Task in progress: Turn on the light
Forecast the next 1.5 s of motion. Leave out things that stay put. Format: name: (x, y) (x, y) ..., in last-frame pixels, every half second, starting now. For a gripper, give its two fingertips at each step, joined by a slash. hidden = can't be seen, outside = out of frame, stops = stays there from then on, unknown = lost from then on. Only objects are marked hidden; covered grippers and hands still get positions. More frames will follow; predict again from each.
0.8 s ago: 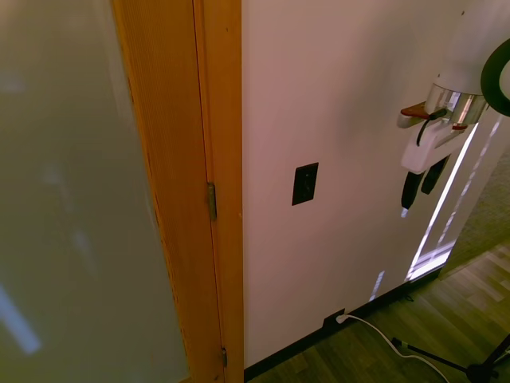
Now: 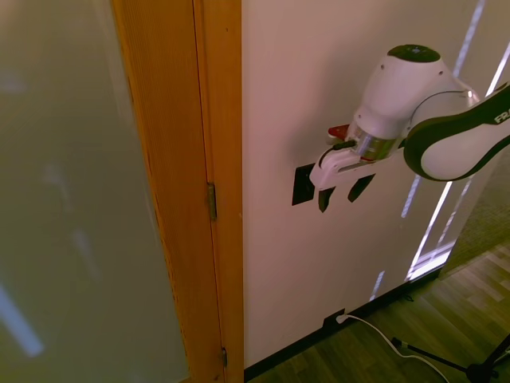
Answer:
white robot gripper with black fingers: (323, 212)/(351, 202) (298, 206)/(328, 199) (299, 203)/(325, 196) (304, 197)/(311, 195)

